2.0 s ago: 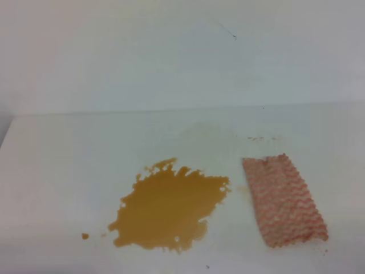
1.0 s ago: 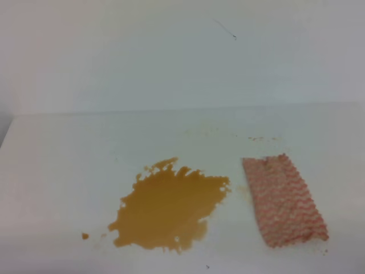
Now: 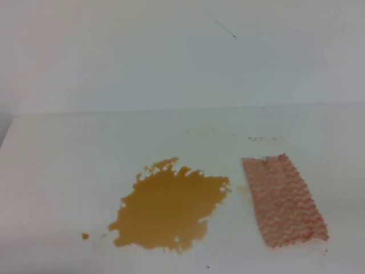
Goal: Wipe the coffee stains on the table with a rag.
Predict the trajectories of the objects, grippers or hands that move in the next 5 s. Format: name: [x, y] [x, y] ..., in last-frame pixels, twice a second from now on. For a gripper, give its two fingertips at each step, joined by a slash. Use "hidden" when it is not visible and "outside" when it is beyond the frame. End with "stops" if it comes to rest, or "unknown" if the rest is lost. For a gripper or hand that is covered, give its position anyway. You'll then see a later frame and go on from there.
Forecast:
pink patterned rag: [284, 201] [284, 201] [284, 201] [284, 201] [284, 201] [284, 201] [285, 203] [286, 206] [269, 191] [234, 182] [234, 183]
robot's right gripper: outside outside outside [334, 139]/[335, 138] [275, 154]/[292, 139] [268, 180]/[290, 165] [270, 186]/[286, 175] [278, 180]/[279, 179] [263, 153]/[264, 153] [240, 150]/[245, 147] [226, 158]/[248, 139]

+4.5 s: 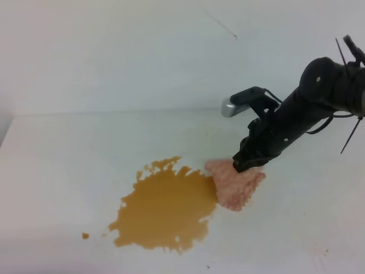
pink patterned rag: [234, 182] [234, 183] [222, 189] [209, 195] [204, 193] [203, 186] [208, 192] [202, 223] [168, 235] [135, 235] [132, 221]
robot's right gripper: [240, 150]/[245, 147] [226, 158]/[248, 139] [225, 179]/[238, 165] [220, 188]/[222, 186] [189, 214]/[191, 212] [181, 194]/[182, 192] [209, 171]/[211, 169] [209, 208]/[211, 207] [160, 227]/[162, 226] [131, 225]/[133, 222] [127, 227]/[128, 225]

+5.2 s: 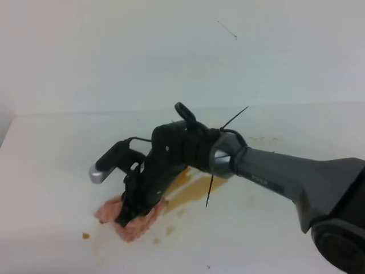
pink patterned rag: [131, 216] [189, 167] [172, 184] [173, 203] [196, 174] [162, 165] [139, 171] [172, 166] [199, 173] [227, 180] [245, 190]
robot's right gripper: [137, 205]/[139, 203] [189, 159]/[191, 158] [168, 158]/[170, 157] [165, 192]/[167, 190] [209, 161]/[211, 160] [165, 135]/[167, 134] [143, 162]/[144, 160] [198, 148]/[200, 147] [247, 140]/[249, 139] [257, 156]/[260, 155] [244, 158]/[267, 146]

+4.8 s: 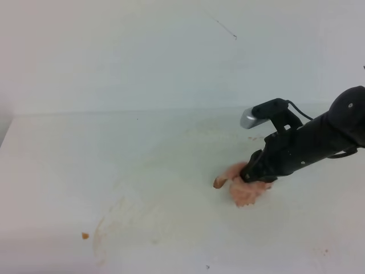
pink patterned rag: [244, 184] [246, 196] stops
robot's right gripper: [249, 163]/[263, 155] [253, 128]/[270, 117] [342, 76]/[344, 75] outside outside outside outside outside outside stops

